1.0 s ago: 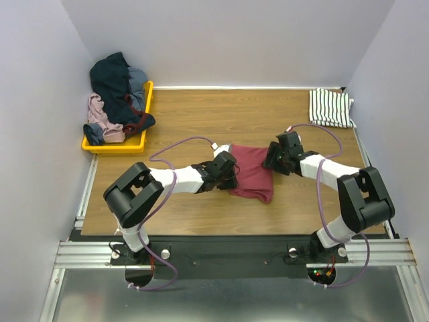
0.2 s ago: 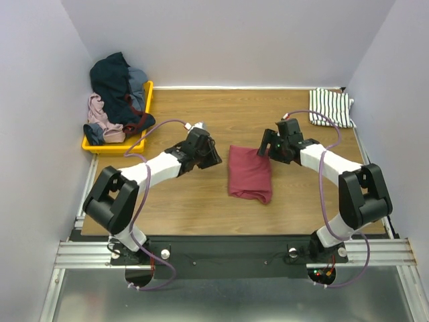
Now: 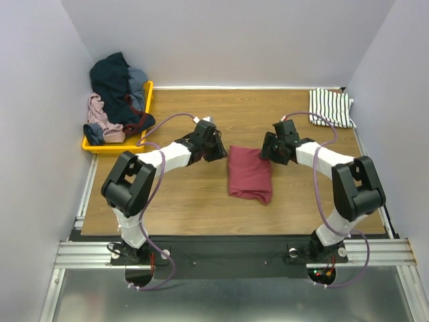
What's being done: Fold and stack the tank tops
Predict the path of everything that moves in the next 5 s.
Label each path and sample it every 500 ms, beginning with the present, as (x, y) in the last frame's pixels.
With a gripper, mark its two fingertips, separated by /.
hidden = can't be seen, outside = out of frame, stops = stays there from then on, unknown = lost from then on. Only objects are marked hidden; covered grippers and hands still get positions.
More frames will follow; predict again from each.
maroon folded tank top: (250, 173) (258, 160) (264, 147) (269, 133) (265, 136) (260, 138) (259, 139) (256, 136) stops
robot's left gripper: (222, 157)/(228, 155) (225, 157)/(231, 155) (229, 158)/(234, 156) (232, 155)/(237, 152) (230, 110)/(237, 107) (226, 120)/(233, 118) (229, 131)/(232, 130) (239, 158)/(241, 157) (234, 149)/(236, 149) (243, 145)/(244, 144) (243, 146)/(244, 145)
robot's right gripper: (260, 156)/(274, 160) (267, 144)/(275, 147) (279, 126)/(291, 133) (265, 111)/(279, 117) (255, 116)/(273, 121) (271, 141)/(289, 152) (269, 145)/(285, 157) (259, 113)/(275, 122) (277, 128)/(293, 140) (269, 136)/(282, 149) (272, 134)/(275, 137)

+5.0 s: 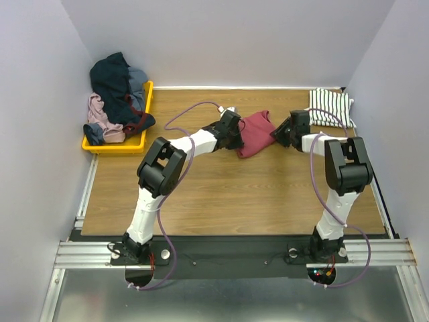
maroon folded tank top: (255, 134) (260, 120) (275, 115) (292, 111) (302, 111) (310, 110) (318, 111) (323, 113) (327, 116) (327, 116) (334, 115)
robot's left gripper: (243, 146)/(244, 145) (240, 130)/(242, 129) (219, 138)/(221, 138) (216, 139)/(218, 139) (218, 144)/(221, 144) (220, 145)/(222, 145) (220, 145)/(222, 145) (221, 146)/(223, 146) (222, 148)/(224, 148) (221, 147)/(225, 147) (213, 138)/(218, 138)
robot's right gripper: (272, 134)/(275, 138) (282, 117)/(284, 117) (297, 104)/(299, 104) (314, 93)/(316, 93) (325, 92)/(327, 92) (332, 90)/(334, 90) (343, 92)/(345, 92) (350, 96)/(352, 97) (354, 112)/(360, 114) (340, 111)/(359, 121) (287, 113)/(308, 121)

